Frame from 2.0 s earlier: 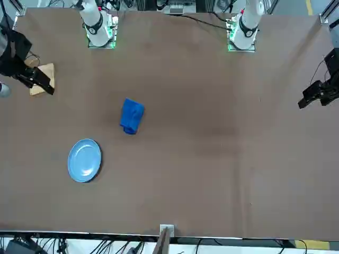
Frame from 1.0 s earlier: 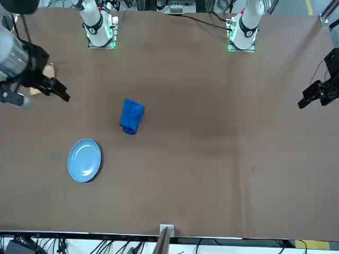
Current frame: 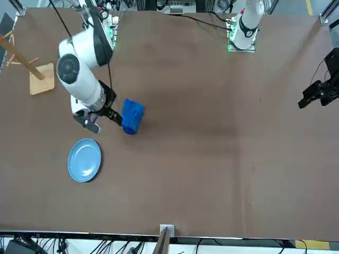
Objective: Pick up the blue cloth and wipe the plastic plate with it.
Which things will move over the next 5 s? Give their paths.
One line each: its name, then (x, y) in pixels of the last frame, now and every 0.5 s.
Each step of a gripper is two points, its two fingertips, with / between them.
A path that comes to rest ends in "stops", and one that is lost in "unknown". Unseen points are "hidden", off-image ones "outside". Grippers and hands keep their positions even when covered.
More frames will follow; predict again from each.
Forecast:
blue cloth: (132, 116) (132, 116) (132, 116) (132, 116) (132, 116) (132, 116) (132, 116) (132, 117) (133, 118) (132, 120) (126, 126)
left gripper: (121, 126)/(123, 122) (125, 128)/(128, 123) (130, 129)/(134, 125) (134, 131)/(139, 126) (132, 126)/(140, 125) (130, 121)/(141, 123) (130, 120)/(141, 123) (135, 120)/(139, 121) (135, 119)/(139, 120) (135, 121)/(137, 121) (129, 126)/(131, 125)

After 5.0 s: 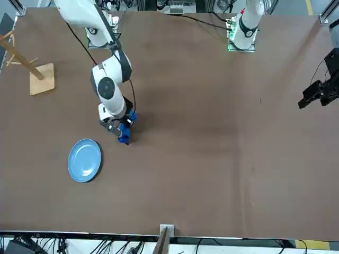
blue cloth: (126, 126) (105, 130) (88, 136) (83, 141) (78, 145) (73, 153) (73, 160) (76, 160) (78, 157) (82, 155) (89, 155)
left gripper: (129, 126)/(131, 125) (108, 129)/(110, 126) (88, 133)/(90, 130) (83, 138)/(84, 135) (78, 143)/(79, 140) (72, 151)/(73, 148) (74, 158)/(75, 155) (78, 157)/(79, 154) (81, 154)/(82, 151) (85, 153)/(86, 149) (92, 154)/(93, 151)

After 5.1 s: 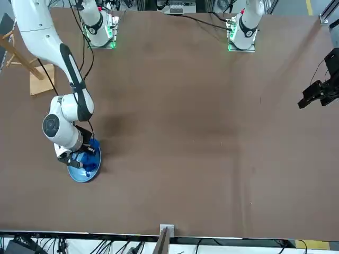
blue cloth: (91, 156) (89, 163) (85, 161) (81, 159) (82, 157) (88, 156) (90, 159) (82, 163) (78, 161) (82, 158) (82, 162)
left gripper: (94, 154)/(95, 151) (93, 163)/(94, 160) (89, 160)/(90, 157) (85, 157)/(86, 154) (86, 156)/(87, 153) (92, 155)/(93, 152) (94, 158)/(95, 155) (86, 162)/(87, 159) (82, 161)/(83, 157) (86, 157)/(87, 153) (86, 162)/(87, 158)

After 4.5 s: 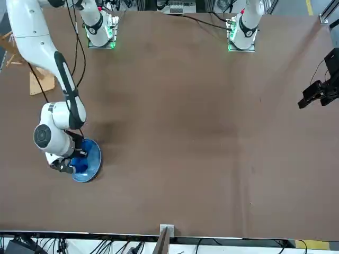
blue cloth: (82, 158) (82, 162) (82, 166) (81, 169) (78, 167) (87, 159) (91, 158) (85, 167) (80, 167) (81, 164) (85, 159)
left gripper: (86, 157)/(87, 153) (86, 162)/(87, 158) (86, 167)/(87, 163) (85, 170)/(87, 166) (82, 166)/(83, 163) (92, 158)/(93, 155) (96, 157)/(97, 154) (90, 167)/(91, 164) (84, 167)/(85, 164) (85, 163)/(86, 160) (90, 158)/(91, 155)

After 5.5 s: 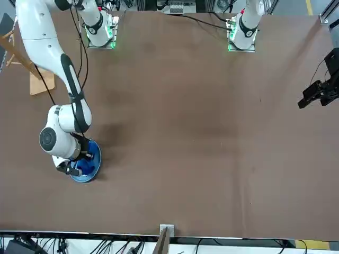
blue cloth: (88, 159) (85, 167) (81, 169) (82, 163) (87, 157) (84, 162) (81, 166) (85, 162) (96, 154) (113, 143) (118, 128)
left gripper: (92, 158)/(93, 155) (89, 167)/(90, 164) (84, 169)/(86, 166) (86, 162)/(87, 159) (91, 157)/(92, 154) (88, 163)/(89, 160) (84, 167)/(85, 164) (87, 163)/(88, 160) (98, 155)/(99, 151) (115, 143)/(116, 140) (122, 128)/(123, 125)

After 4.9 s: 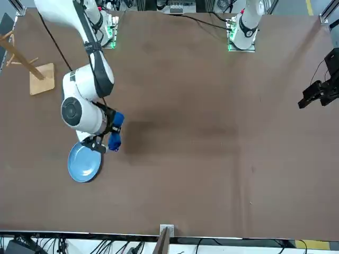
blue cloth: (115, 131) (124, 117) (126, 114) stops
left gripper: (119, 131)/(120, 128) (129, 118)/(130, 115) (130, 114)/(132, 111) (128, 117)/(132, 113) (123, 126)/(128, 121) (112, 139)/(115, 133) (87, 145)/(90, 140) (64, 134)/(66, 129) (55, 115)/(57, 111) (54, 107)/(56, 103) (53, 100)/(55, 96)

